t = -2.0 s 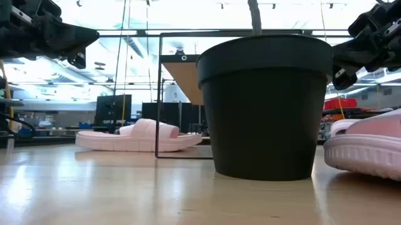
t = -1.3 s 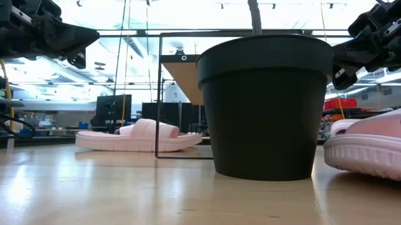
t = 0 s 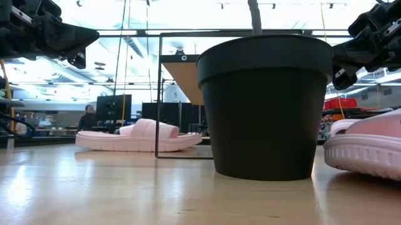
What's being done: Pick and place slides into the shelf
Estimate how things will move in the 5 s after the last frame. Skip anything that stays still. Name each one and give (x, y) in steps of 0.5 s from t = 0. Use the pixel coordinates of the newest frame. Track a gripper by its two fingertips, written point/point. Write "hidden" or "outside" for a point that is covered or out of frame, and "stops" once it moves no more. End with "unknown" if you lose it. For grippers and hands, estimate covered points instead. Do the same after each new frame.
robot's left gripper: (98, 36)/(96, 34) (97, 35)/(96, 34) (98, 36)/(96, 34) (98, 36)/(96, 34) (97, 35)/(96, 34) (98, 35)/(96, 34) (98, 36)/(96, 34) (98, 35)/(96, 34) (98, 36)/(96, 34) (98, 35)/(96, 34) (101, 15)/(100, 14)
robot's right gripper: (322, 54)/(320, 56) (322, 54)/(320, 56) (322, 54)/(320, 56) (322, 54)/(320, 56) (322, 54)/(320, 56) (322, 54)/(320, 56) (322, 54)/(320, 56) (322, 53)/(320, 54) (322, 52)/(320, 54) (320, 53)/(319, 55) (311, 45)/(310, 48)

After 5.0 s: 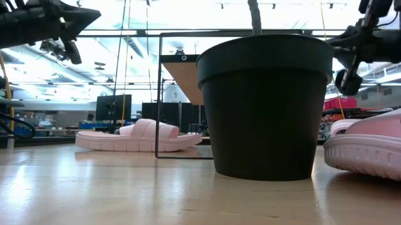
robot's left gripper: (101, 15)/(100, 14) (108, 4)/outside (138, 2)/outside outside outside (144, 10)/(146, 3) stops
robot's right gripper: (311, 45)/(310, 48) (319, 4)/(318, 6) (330, 15)/(330, 21) (338, 62)/(336, 67) (366, 55)/(358, 68) (386, 47)/(371, 63) outside outside/(382, 114) (398, 122)/(381, 118) (376, 120)/(368, 115) (367, 127)/(362, 121)

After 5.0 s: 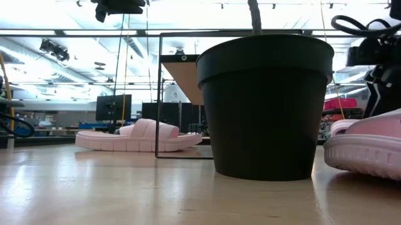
robot's left gripper: (143, 12)/(145, 5) (143, 12)/(145, 6) (143, 13)/(145, 7) (142, 14)/(144, 8) (142, 15)/(144, 10) (142, 15)/(144, 10) (141, 16)/(143, 11) (140, 20)/(142, 15) stops
robot's right gripper: (367, 127)/(362, 121) (368, 133)/(359, 125) (369, 145)/(359, 133) (362, 137)/(358, 129) (374, 131)/(374, 131) (369, 110)/(369, 110) (360, 103)/(359, 102) (353, 121)/(346, 113) (351, 138)/(342, 121) (368, 142)/(366, 138) (358, 92)/(358, 92)

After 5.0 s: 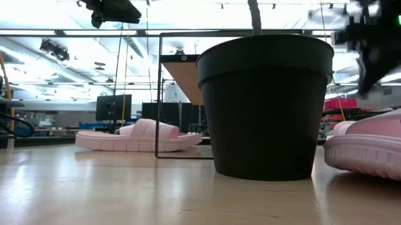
robot's left gripper: (139, 22)/(141, 17) (139, 21)/(141, 16) (139, 21)/(141, 16) (138, 24)/(140, 19) (136, 27)/(138, 22) (136, 28)/(137, 23) (131, 35)/(132, 30) (126, 41)/(127, 36) (126, 41)/(127, 36) (126, 40)/(128, 35) (128, 38)/(129, 33)
robot's right gripper: (358, 92)/(358, 92) (331, 34)/(331, 34) (345, 48)/(345, 48) (365, 65)/(363, 72) outside/(397, 88) (372, 84)/(367, 94) (358, 105)/(351, 105) (358, 126)/(348, 115) (367, 137)/(359, 123) (365, 142)/(363, 127) (368, 139)/(368, 138)

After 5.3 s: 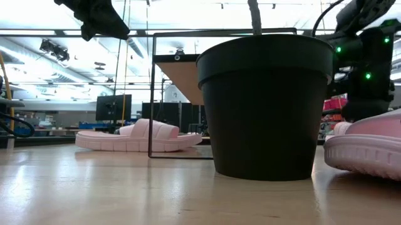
pink slide sandal: (350, 136) (350, 118) (328, 72) (301, 40) (272, 35) hidden hidden hidden hidden hidden hidden
robot's left gripper: (128, 38)/(129, 33) (128, 38)/(129, 33) (128, 38)/(129, 33) (129, 36)/(130, 31) (134, 25)/(135, 18) (143, 7)/outside outside outside stops
robot's right gripper: (368, 133)/(368, 133) (362, 105)/(362, 105) (339, 58)/(339, 58) (308, 24)/(308, 24) (271, 32)/(271, 32) (249, 47)/(249, 47) (251, 50)/(251, 50) (253, 54)/(253, 54) (246, 61)/(246, 61) (246, 65)/(246, 65) (249, 67)/(249, 67)

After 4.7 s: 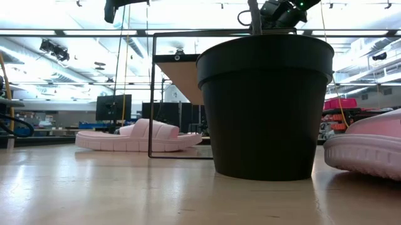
robot's left gripper: outside outside outside outside outside outside outside (149, 0)/outside (149, 4)/outside (147, 9)/(148, 2) (137, 20)/(137, 11)
robot's right gripper: (248, 66)/(248, 66) (250, 68)/(250, 68) (252, 74)/(252, 74) (252, 79)/(252, 79) (254, 80)/(254, 80) (256, 81)/(256, 81) (259, 83)/(258, 83) (270, 83)/(270, 83) (294, 58)/(295, 62) (322, 49)/(325, 54) (360, 51)/(366, 59)

